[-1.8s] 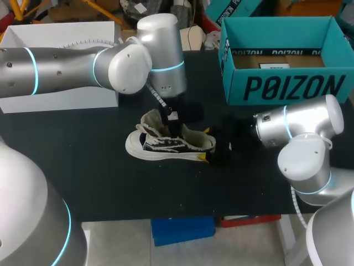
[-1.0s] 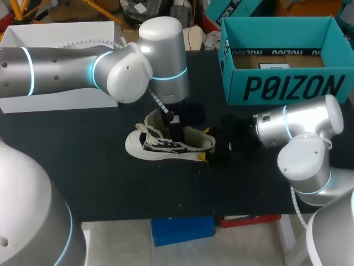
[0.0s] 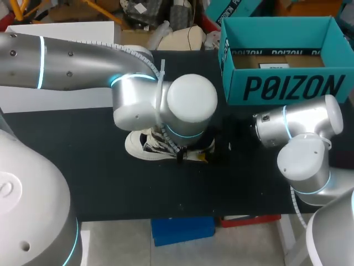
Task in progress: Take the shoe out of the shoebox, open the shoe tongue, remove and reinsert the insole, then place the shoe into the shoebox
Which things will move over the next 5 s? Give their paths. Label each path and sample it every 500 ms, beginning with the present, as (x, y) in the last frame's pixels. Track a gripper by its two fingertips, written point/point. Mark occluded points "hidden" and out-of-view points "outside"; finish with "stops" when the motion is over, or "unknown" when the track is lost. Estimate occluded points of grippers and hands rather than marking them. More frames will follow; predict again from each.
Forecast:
blue and white insole: hidden hidden hidden hidden (175, 139) (178, 137) (181, 140) (183, 140) (184, 139) (185, 138) (187, 129)
robot's left gripper: (179, 144)/(179, 152) (177, 143)/(177, 151) (177, 143)/(177, 148) (178, 144)/(178, 144) (177, 137)/(177, 137) (182, 135)/(182, 136) (187, 138)/(186, 144) (192, 134)/(189, 150) (200, 134)/(198, 146) (205, 136)/(204, 140) (205, 128)/(205, 131)

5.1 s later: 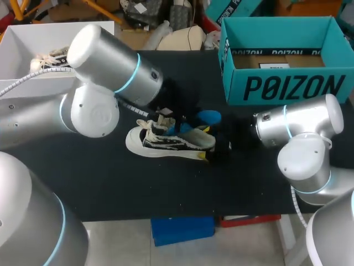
blue and white insole: (187, 126) (194, 111) (201, 96) (206, 77) (211, 57) (215, 51) (220, 46) stops
robot's left gripper: (208, 122)/(207, 125) (224, 80)/(224, 83) (218, 77)/(218, 79) (208, 56)/(207, 57) (221, 25)/(220, 26) (226, 9)/(226, 10) (229, 5)/(229, 6) stops
robot's right gripper: (197, 156)/(200, 138) (197, 156)/(200, 138) (197, 156)/(200, 138) (197, 156)/(200, 138) (197, 156)/(200, 138) (197, 156)/(200, 138) (199, 157)/(202, 136) (204, 153)/(206, 133) (201, 151)/(202, 131) (198, 152)/(199, 132) (195, 156)/(196, 135)

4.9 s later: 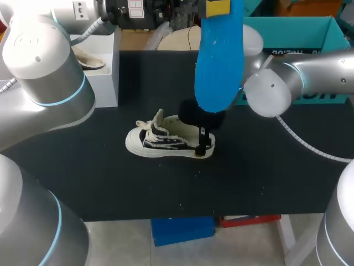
robot's right gripper: (196, 156)/(197, 135) (195, 157)/(196, 136) (190, 157)/(191, 135) (192, 155)/(194, 133) (193, 156)/(196, 134) (193, 157)/(195, 135) (194, 159)/(196, 137) (205, 155)/(208, 133) (208, 143)/(210, 122) (198, 134)/(198, 113) (186, 136)/(186, 116)

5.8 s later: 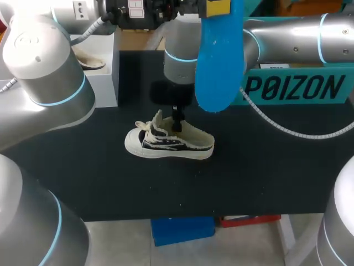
black and white canvas sneaker: (169, 139) (169, 137) (170, 133) (174, 117) (179, 108) (180, 112) (181, 119) (181, 127) stops
robot's right gripper: (174, 135)/(175, 119) (173, 128)/(173, 127) (172, 127)/(172, 127) (179, 105)/(179, 104) (186, 97)/(186, 97) (187, 109)/(187, 108) (187, 119)/(188, 119) (183, 121)/(193, 121) (175, 114)/(198, 116) (182, 108)/(202, 114) (193, 101)/(208, 112)

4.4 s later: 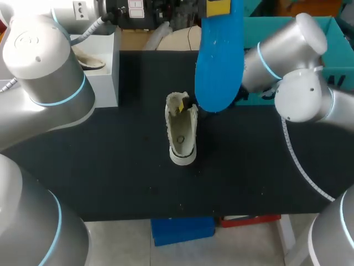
blue and white insole: (220, 46) (220, 46) (220, 46) (220, 46) (226, 47) (228, 62) (227, 72) (223, 87) (214, 106) (204, 125) (194, 138)
robot's left gripper: (230, 5)/(229, 5) (230, 5)/(229, 5) (230, 5)/(229, 5) (230, 5)/(229, 5) (238, 10)/(237, 12) (238, 45)/(237, 48) (236, 51)/(235, 54) (229, 73)/(228, 77) (205, 113)/(205, 117) (199, 126)/(198, 130) (196, 152)/(196, 156)
robot's right gripper: (180, 111)/(200, 116) (191, 101)/(208, 112) (195, 94)/(206, 108) (201, 90)/(204, 107) stops

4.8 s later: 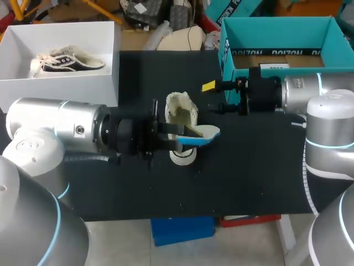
blue and white insole: (198, 136) (189, 140) (179, 145) (170, 146) (172, 137) (179, 124) (182, 120) stops
robot's left gripper: (202, 136)/(201, 140) (185, 164)/(185, 167) (183, 165)/(183, 167) (180, 173)/(180, 174) (180, 163)/(180, 164) (189, 144)/(188, 145) (190, 141)/(190, 142) stops
robot's right gripper: (202, 90)/(206, 107) (202, 90)/(206, 107) (202, 90)/(206, 107) (202, 90)/(206, 107) (202, 90)/(205, 107) (202, 90)/(205, 107) (201, 93)/(204, 109) (189, 101)/(191, 116) (178, 109)/(179, 117) (181, 104)/(182, 111) (178, 108)/(179, 113)

